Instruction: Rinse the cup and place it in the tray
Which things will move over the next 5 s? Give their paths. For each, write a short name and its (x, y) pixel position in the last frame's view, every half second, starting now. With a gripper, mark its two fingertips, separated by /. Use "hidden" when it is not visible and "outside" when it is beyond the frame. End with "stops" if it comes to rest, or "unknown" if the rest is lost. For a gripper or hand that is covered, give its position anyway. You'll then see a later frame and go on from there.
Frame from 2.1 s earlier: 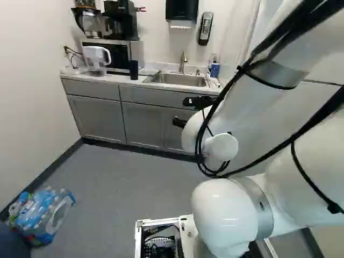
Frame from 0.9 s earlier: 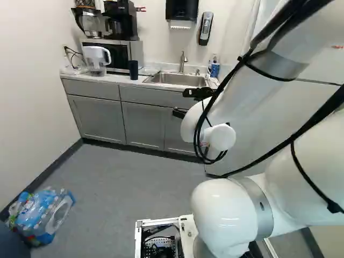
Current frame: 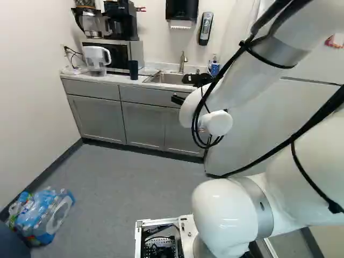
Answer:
robot gripper: (176, 98)/(211, 102) (175, 90)/(210, 94) (175, 83)/(209, 87) (175, 78)/(209, 82) (175, 73)/(209, 77) (175, 69)/(208, 73) (175, 65)/(208, 69) (175, 61)/(208, 65) (175, 57)/(208, 60) (175, 52)/(207, 55) (175, 51)/(207, 54)

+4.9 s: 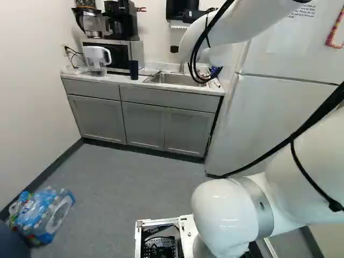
dark blue cup: (133, 70) (134, 71) (130, 73) (128, 75) (138, 77) (146, 79) (143, 81) stops

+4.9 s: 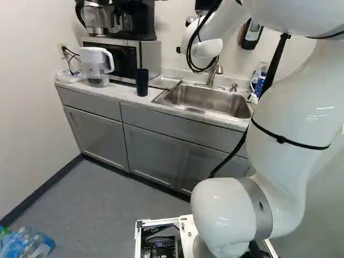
robot gripper: (180, 51)/(207, 54) (185, 53)/(211, 56) (190, 56)/(215, 59) (195, 58)/(219, 61) (195, 56)/(218, 59) (196, 54)/(218, 57) (197, 54)/(220, 57) (200, 55)/(225, 58) (205, 59)/(230, 62) (208, 65)/(235, 68) (209, 76)/(236, 79)

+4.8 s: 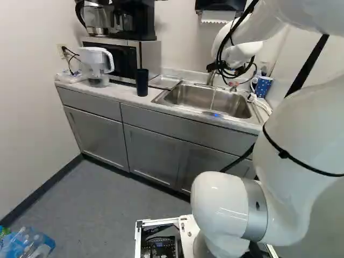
robot gripper: (209, 72)/(236, 75) (208, 83)/(235, 87) (208, 89)/(234, 93) (200, 90)/(227, 93) (192, 89)/(218, 92) (183, 89)/(210, 91) (175, 89)/(201, 89) (166, 89)/(193, 88) (157, 88)/(184, 86) (148, 86)/(176, 85) (138, 85)/(166, 84)

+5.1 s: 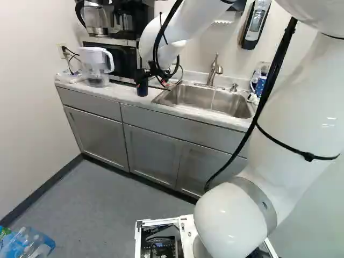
dark blue cup: (142, 82) (142, 82) (142, 82) (142, 82) (142, 82) (142, 82) (142, 82) (142, 82) (142, 82) (147, 78) (153, 74)
robot gripper: (138, 85)/(165, 84) (134, 84)/(161, 85) (132, 83)/(159, 84) (131, 81)/(157, 83) (130, 81)/(156, 84) (130, 81)/(155, 84) (132, 81)/(153, 84) (134, 82)/(151, 84) (136, 82)/(148, 84) (142, 78)/(154, 80) (147, 75)/(159, 76)

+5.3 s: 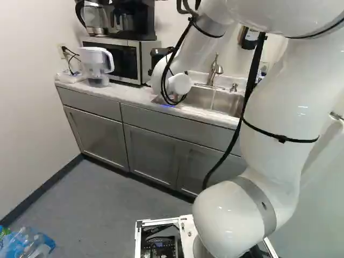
dark blue cup: (158, 70) (166, 71) (175, 71) (183, 71) (190, 74) hidden hidden hidden hidden hidden hidden
robot gripper: (152, 71)/(164, 73) (160, 72)/(173, 73) (168, 72)/(181, 74) (176, 72)/(189, 74) (183, 75)/(196, 76) (189, 80)/(202, 82) (196, 85)/(208, 87) (201, 90)/(214, 92) stops

